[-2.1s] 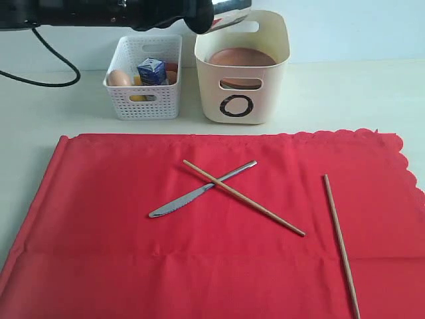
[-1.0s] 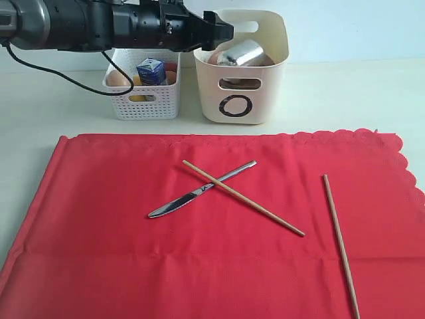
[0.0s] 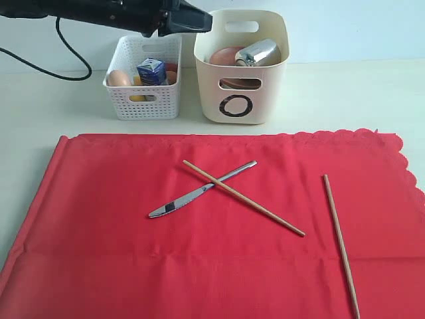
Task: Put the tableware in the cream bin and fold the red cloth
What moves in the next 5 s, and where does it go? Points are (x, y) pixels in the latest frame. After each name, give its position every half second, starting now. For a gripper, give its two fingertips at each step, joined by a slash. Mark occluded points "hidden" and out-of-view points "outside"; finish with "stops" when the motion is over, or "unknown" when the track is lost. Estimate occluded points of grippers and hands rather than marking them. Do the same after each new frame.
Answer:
robot's left gripper: (217, 29)/(217, 29) (220, 53)/(221, 53) (199, 94)/(199, 94) (185, 156)/(185, 156) (178, 156)/(178, 156) (180, 147)/(185, 151) (210, 150)/(231, 175) (210, 139)/(226, 177) (225, 135)/(243, 167) (227, 152)/(246, 182) (227, 160)/(235, 173)

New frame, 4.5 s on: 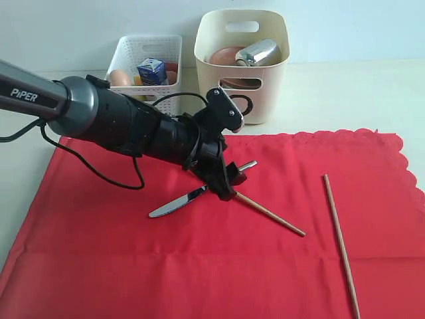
silver table knife: (202, 189) (203, 188) (205, 187) (206, 187) (203, 189) (209, 164) (231, 136) (263, 178) (263, 178) (263, 180) (263, 186)
wooden chopstick: (244, 198) (245, 199) (246, 200) (241, 207) (233, 217) (230, 221) stops
robot's left gripper: (227, 152)/(246, 182) (227, 160)/(235, 173) (225, 142)/(245, 167) (236, 168)/(251, 196) (240, 179)/(243, 185) (246, 137)/(250, 143) (249, 87)/(250, 88) (244, 72)/(244, 72) (257, 140)/(272, 166) (266, 167)/(276, 196) (275, 186)/(278, 192)

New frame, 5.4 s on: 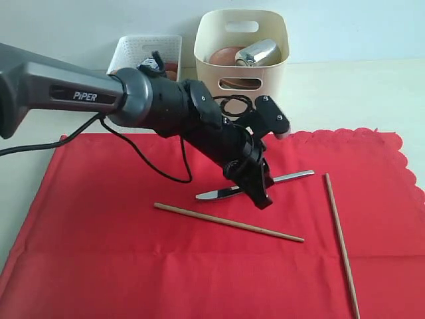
silver table knife: (254, 185) (264, 141) (234, 46) (228, 47) (229, 58) (229, 58) (229, 58) (229, 58) (229, 58) hidden (229, 58)
wooden chopstick: (229, 223) (229, 223) (229, 223) (229, 223) (229, 223) (229, 223) (229, 223) (229, 223) (226, 221) (304, 199) (313, 218)
robot's left gripper: (271, 181)/(274, 186) (281, 131)/(284, 137) outside outside outside (214, 153)/(214, 153) (237, 220)/(237, 239) (236, 221)/(236, 248) (238, 229)/(238, 233) (316, 192)/(321, 193) (326, 218)/(331, 218)

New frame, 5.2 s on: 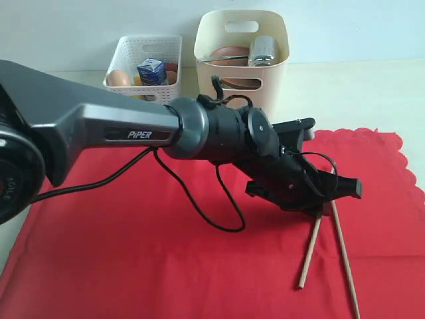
wooden chopstick: (317, 226) (311, 219) (305, 215) (305, 215) (305, 215) (303, 214) (294, 213) (272, 165) (265, 179) (264, 205) (273, 207)
wooden chopstick: (343, 248) (338, 241) (332, 236) (332, 236) (331, 235) (321, 232) (288, 225) (263, 177) (258, 190) (261, 217) (271, 219)
robot's left gripper: (320, 215)/(336, 215) (313, 210)/(353, 213) (296, 202)/(335, 214) (309, 191)/(342, 211) (307, 193)/(340, 213) (311, 200)/(329, 212) (310, 205)/(315, 208) (289, 154)/(294, 157) (278, 183)/(283, 186) (257, 179)/(302, 208) (274, 195)/(278, 198)

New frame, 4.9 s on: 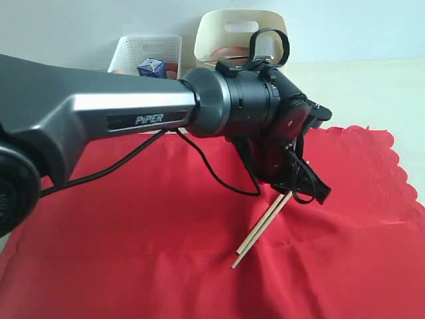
wooden chopstick: (273, 207) (273, 207) (272, 206) (270, 208) (277, 207) (280, 206) (280, 206) (280, 206) (280, 206) (276, 173) (268, 101)
wooden chopstick: (271, 219) (271, 219) (270, 218) (269, 212) (270, 210) (270, 209) (272, 211) (274, 212) (274, 212) (270, 178) (263, 106)
robot's left gripper: (272, 185)/(286, 194) (274, 200)/(274, 200) (255, 172)/(290, 198) (278, 209)/(283, 213) (274, 198)/(291, 212) (250, 187)/(274, 211) (291, 222)/(295, 228) (290, 210)/(295, 215) (277, 196)/(291, 211) (278, 212)/(287, 222) (290, 169)/(295, 173)

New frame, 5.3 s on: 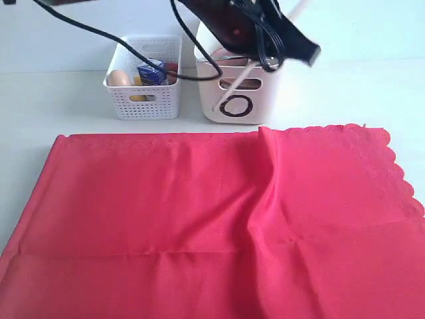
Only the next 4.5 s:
wooden chopstick: (263, 53) (239, 24) (259, 43) (269, 50) stops
wooden chopstick: (258, 57) (237, 42) (228, 174) (231, 237) (232, 237) (232, 237) (227, 189) (220, 115) (218, 33) (212, 40)
robot's left gripper: (267, 44)/(272, 47) outside outside (193, 22)/(194, 23) (216, 90)/(217, 91) (213, 192)/(236, 204) (223, 209)/(240, 219) (239, 145)/(244, 147) outside outside

